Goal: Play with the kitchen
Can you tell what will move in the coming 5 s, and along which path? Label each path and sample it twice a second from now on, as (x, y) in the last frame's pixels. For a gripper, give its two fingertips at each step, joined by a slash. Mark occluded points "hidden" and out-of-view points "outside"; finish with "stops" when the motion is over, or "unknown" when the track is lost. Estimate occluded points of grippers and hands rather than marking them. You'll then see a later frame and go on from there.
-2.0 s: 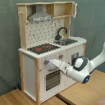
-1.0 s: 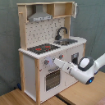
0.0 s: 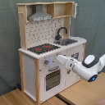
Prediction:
gripper: (57, 54)/(63, 56) (60, 51)/(66, 53) (63, 48)/(70, 50) (66, 45)/(73, 47) (69, 41)/(76, 45) (70, 37)/(76, 42) (69, 29)/(73, 36) (70, 25)/(73, 33) (72, 20)/(73, 29) (75, 13)/(74, 23) (79, 8)/(77, 18)

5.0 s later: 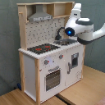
gripper: (79, 8)/(77, 18) (83, 6)/(80, 16) (86, 6)/(83, 15) (84, 11)/(84, 11) (84, 11)/(84, 11) (83, 10)/(83, 10) (83, 9)/(83, 9) (80, 9)/(80, 9) (76, 9)/(76, 9) (72, 10)/(72, 10) (68, 11)/(68, 11)

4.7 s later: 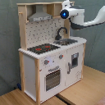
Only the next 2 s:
white toy microwave door with gray handle: (68, 10) (66, 10) (65, 10) (64, 10) (63, 10)
gripper: (70, 11)/(70, 11) (67, 11)/(67, 11) (64, 9)/(64, 9) (61, 9)/(61, 9) (62, 7)/(62, 7)

